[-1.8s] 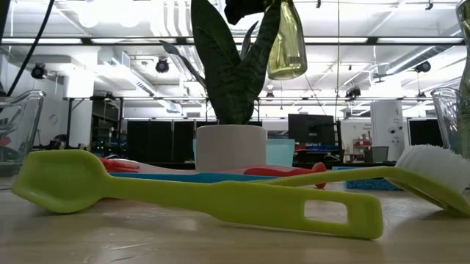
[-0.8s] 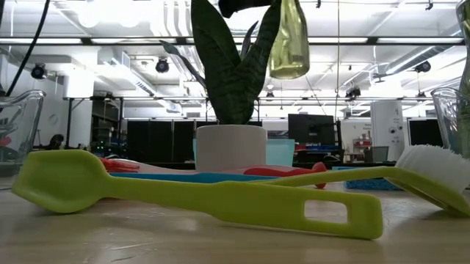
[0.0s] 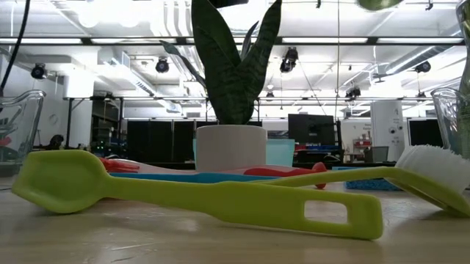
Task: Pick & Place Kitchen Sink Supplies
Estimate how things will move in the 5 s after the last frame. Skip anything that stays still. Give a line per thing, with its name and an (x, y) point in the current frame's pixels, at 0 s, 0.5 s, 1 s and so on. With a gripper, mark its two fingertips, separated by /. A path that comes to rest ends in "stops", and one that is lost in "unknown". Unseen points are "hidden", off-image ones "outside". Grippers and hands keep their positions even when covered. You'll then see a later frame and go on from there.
robot's left gripper: outside outside outside outside (243, 3)/outside (245, 2)/outside outside outside outside outside (238, 7)/outside

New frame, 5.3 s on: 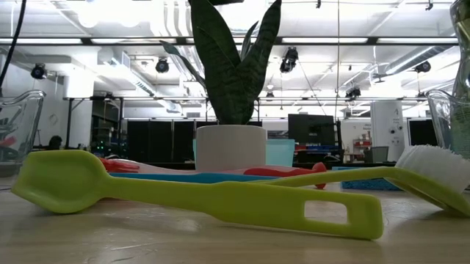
green spatula: (195, 196) (195, 196) (195, 196) (195, 196) (195, 196) (195, 196) (195, 196) (195, 196) (192, 193) (184, 187) (178, 182)
robot's left gripper: outside outside outside outside outside (181, 45)/(143, 2) (175, 109)/(138, 85) (155, 149)/(104, 139) (149, 175)/(104, 179) (130, 184)/(107, 187) (128, 175)/(126, 175)

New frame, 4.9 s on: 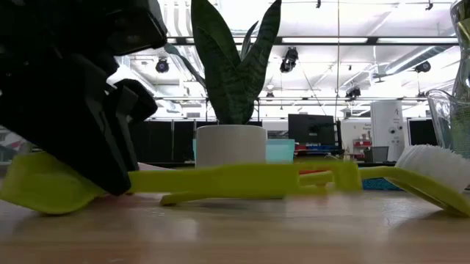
green spatula: (178, 182) hidden hidden (51, 9) (27, 48) (14, 78) (10, 103) (9, 111) (6, 179) stops
robot's left gripper: (129, 181)/(124, 181) (140, 67)/(138, 64) outside outside outside outside outside outside outside outside outside

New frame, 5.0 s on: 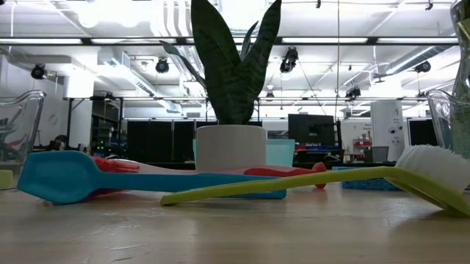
green dish brush with white bristles: (349, 180) (349, 180) (349, 180) (349, 180) (349, 180) (349, 180) (349, 180) (349, 180) (349, 180) (344, 166) (314, 99)
robot's left gripper: outside outside (236, 1)/outside (265, 20)/outside outside (252, 3)/outside (311, 101)/(327, 110) (317, 123)/(330, 129) (305, 168)/(316, 181) (308, 175)/(312, 180) (317, 128)/(322, 126)

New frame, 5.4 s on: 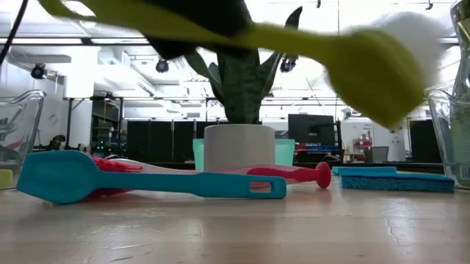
blue spatula: (147, 181) (147, 181) (147, 181) (147, 181) (147, 181) (147, 181) (147, 181) (147, 181) (147, 181) (145, 181) (140, 156)
robot's left gripper: (240, 40)/(238, 29) outside outside outside outside outside outside (171, 22)/outside (189, 137)/(184, 146) (181, 173)/(175, 185) (174, 183)/(173, 184)

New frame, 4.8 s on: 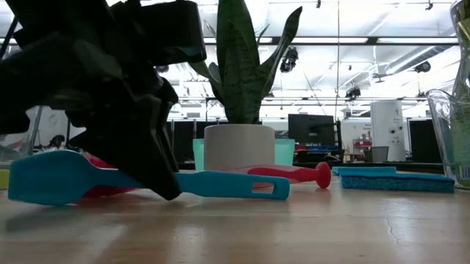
blue spatula: (144, 180) (134, 120) hidden (26, 23) (16, 99) (7, 174) (7, 179) stops
robot's left gripper: (174, 184)/(172, 187) (168, 128)/(167, 128) outside outside outside outside outside (168, 88)/(169, 77) (182, 160)/(188, 165) (182, 177)/(184, 180) (183, 176)/(185, 176)

